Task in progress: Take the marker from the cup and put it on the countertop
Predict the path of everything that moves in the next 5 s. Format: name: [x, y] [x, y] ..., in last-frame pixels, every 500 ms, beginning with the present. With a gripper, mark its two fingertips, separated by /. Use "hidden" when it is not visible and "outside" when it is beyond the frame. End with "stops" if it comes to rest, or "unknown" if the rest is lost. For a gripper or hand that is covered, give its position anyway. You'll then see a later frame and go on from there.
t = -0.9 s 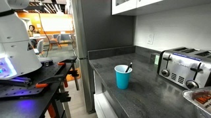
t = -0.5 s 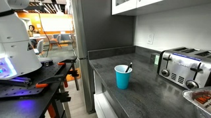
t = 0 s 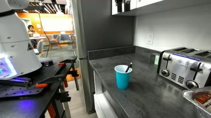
gripper: [128, 11]/[121, 12] [125, 52]/[120, 47] [129, 66]/[124, 59] [130, 70]/[127, 65] [129, 71]/[127, 65] [128, 71]/[126, 66] [124, 67]/[122, 63] [122, 67]/[120, 63] [123, 71]/[121, 67] [127, 72]/[125, 69] [128, 73]/[127, 71]

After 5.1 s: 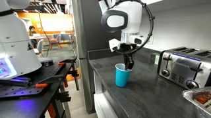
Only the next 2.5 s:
black and white marker: [125, 71] [122, 69] [122, 61] [120, 60] [116, 62] [113, 64]
gripper: [128, 73]/[127, 71] [127, 67]/[126, 65] [128, 59]/[126, 57] [127, 48]/[126, 47] [119, 50]/[118, 48] [117, 63]/[117, 61]

